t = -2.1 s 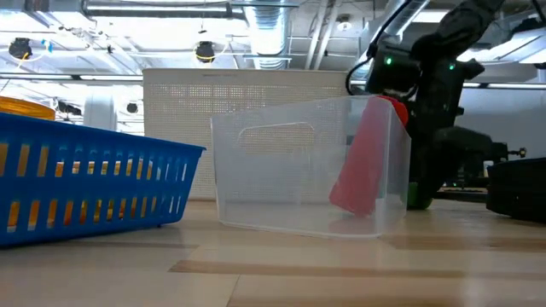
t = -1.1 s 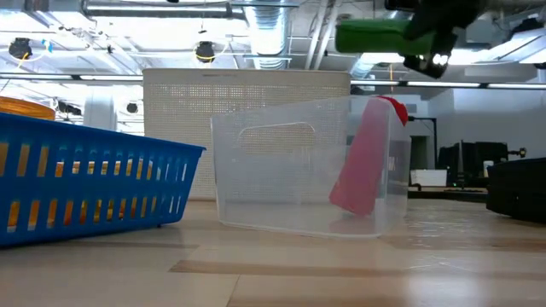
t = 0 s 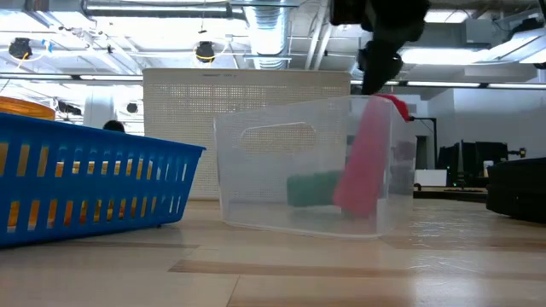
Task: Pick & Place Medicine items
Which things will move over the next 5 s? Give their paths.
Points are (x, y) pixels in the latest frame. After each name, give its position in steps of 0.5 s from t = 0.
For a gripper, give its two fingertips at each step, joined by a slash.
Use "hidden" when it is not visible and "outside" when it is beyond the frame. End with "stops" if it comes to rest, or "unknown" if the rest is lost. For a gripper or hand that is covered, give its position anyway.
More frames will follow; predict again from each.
red thread spool: (371, 156) (372, 156) (372, 156) (372, 156) (372, 156) (372, 156) (372, 156) (369, 156) (366, 156) (363, 156) (358, 156)
robot's right gripper: (368, 76)/(362, 97) outside/(538, 29) outside outside outside outside outside (314, 7)/(313, 30) (281, 69)/(285, 92) (282, 48)/(289, 86) outside/(316, 4)

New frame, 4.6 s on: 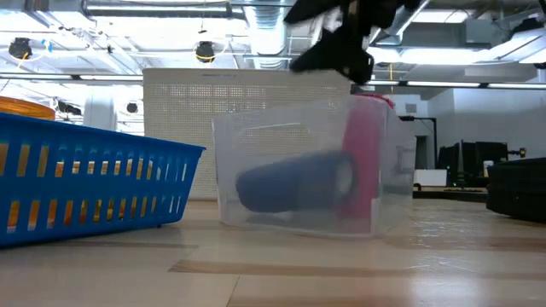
blue thread spool: (297, 182) (302, 187) (308, 192) stops
red thread spool: (363, 156) (357, 155) (352, 155) stops
robot's left gripper: outside outside (162, 15)/outside (135, 53)/(133, 46) (135, 56)/(135, 56) (143, 70)/(143, 70) (139, 73)/(139, 73) (142, 83)/(142, 83) (145, 93)/(145, 93) (146, 94)/(146, 94) (146, 97)/(146, 97)
robot's right gripper: (283, 32)/(289, 72) outside outside outside outside outside outside outside outside (382, 22)/(372, 47) (434, 56)/(417, 78)

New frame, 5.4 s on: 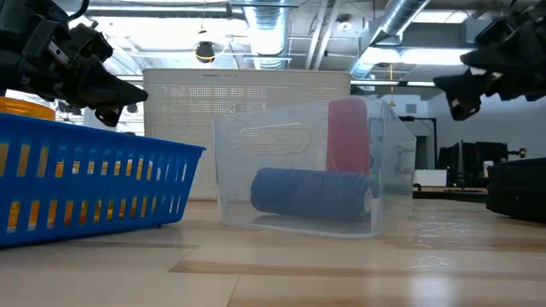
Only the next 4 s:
robot's right gripper: (456, 66)/(434, 85) (460, 51)/(436, 69) stops

